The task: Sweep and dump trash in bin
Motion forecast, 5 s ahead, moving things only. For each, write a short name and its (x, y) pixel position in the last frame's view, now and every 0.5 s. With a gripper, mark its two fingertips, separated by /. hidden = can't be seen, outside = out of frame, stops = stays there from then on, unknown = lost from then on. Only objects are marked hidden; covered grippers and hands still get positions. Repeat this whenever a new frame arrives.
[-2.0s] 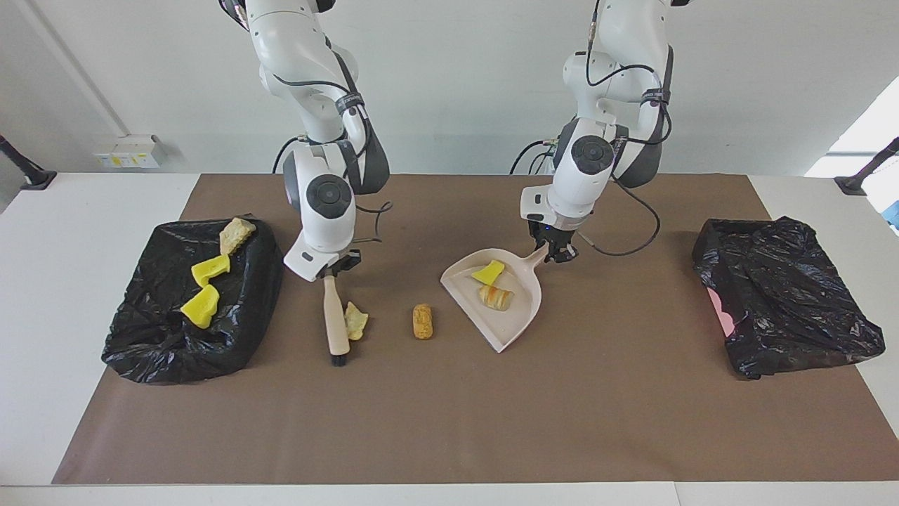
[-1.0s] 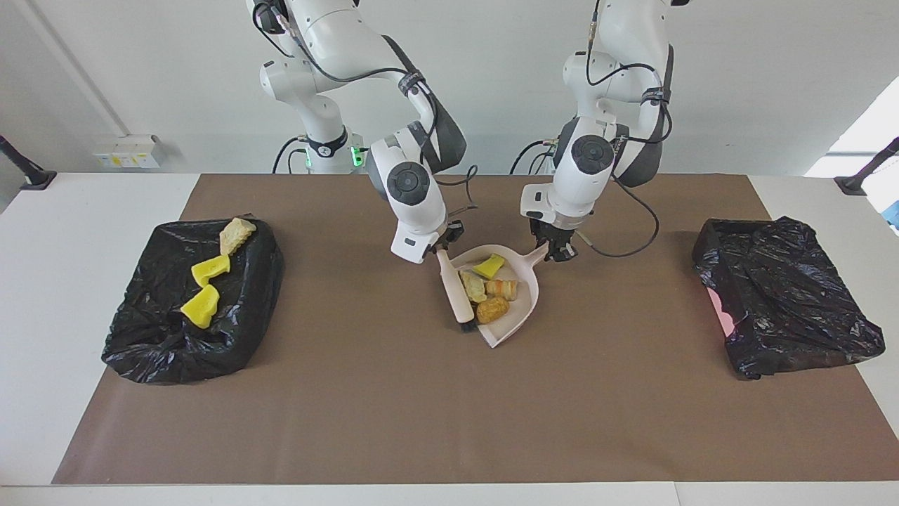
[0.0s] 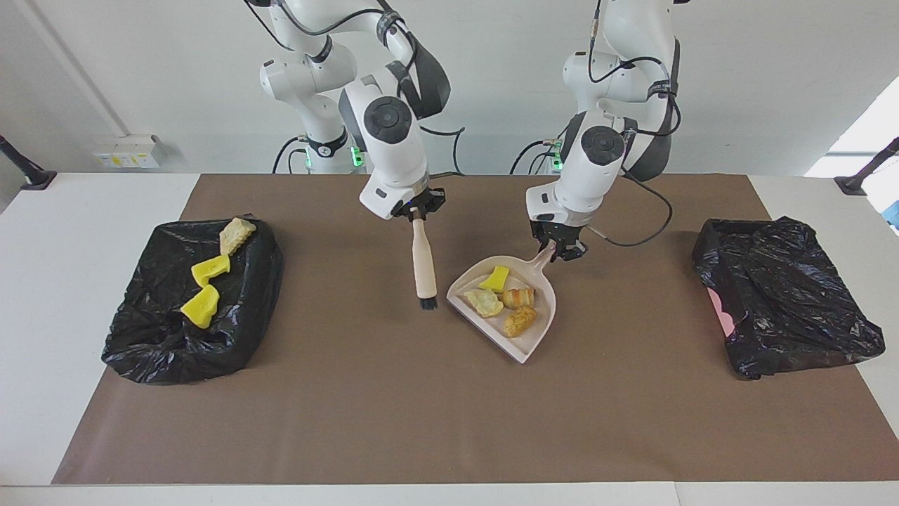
beige hand brush: (423, 259) (445, 224) (462, 217) (487, 220) (490, 219) stops
pale pink dustpan: (504, 302) (599, 305) (654, 300) (829, 270) (832, 257) (836, 249) (853, 251) (870, 273) (838, 285) (796, 297) (727, 315)
pale dumpling-shaped food piece: (482, 301) (571, 311) (624, 308) (789, 283) (784, 265) (763, 263) (761, 266) (759, 273) hidden hidden (756, 281)
golden brown nugget: (520, 320) (622, 323) (678, 316) (854, 283) (850, 274) (789, 291) (791, 305) (789, 309) hidden hidden (789, 309)
small striped croissant: (517, 297) (606, 298) (657, 291) (823, 261) (832, 250) (802, 250) (801, 253) (802, 278) hidden hidden (798, 288)
yellow wedge-shaped piece: (494, 278) (573, 284) (620, 280) (782, 258) (791, 243) (777, 243) (776, 246) (784, 264) hidden hidden (777, 270)
robot's left gripper: (545, 254)/(555, 261) (617, 244)/(630, 249) (727, 225)/(742, 227) (818, 204)/(834, 206) (853, 191)/(870, 195) (879, 181)/(896, 188) outside outside outside (851, 227)/(871, 235) (699, 245)/(716, 248)
robot's right gripper: (414, 217)/(424, 215) (436, 187)/(446, 187) (473, 185)/(483, 185) (479, 190)/(488, 190) (478, 190)/(494, 190) (466, 179)/(501, 177) (439, 177)/(479, 171) (378, 189)/(422, 177) (285, 203)/(332, 188) (214, 194)/(268, 187) (181, 185)/(231, 185)

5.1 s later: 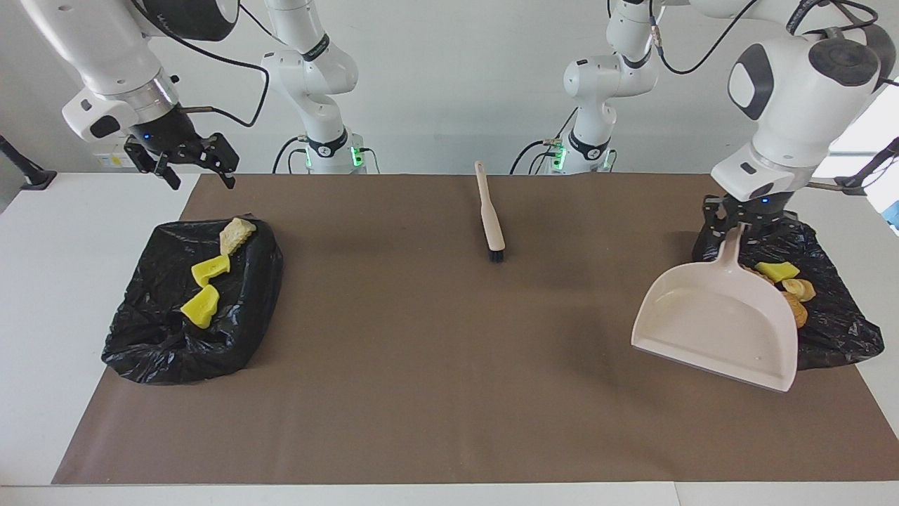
pale pink dustpan: (718, 318) (530, 343) (496, 348) (474, 350) (464, 349) stops
robot's left gripper: (677, 247)/(694, 250) (520, 276)/(534, 278) (485, 287)/(498, 289) (464, 291)/(476, 293) (480, 286)/(519, 289) (577, 272)/(618, 267) (663, 244)/(706, 241) (695, 197)/(744, 193) (689, 188)/(737, 186) (688, 180)/(735, 179) (690, 170)/(739, 169)

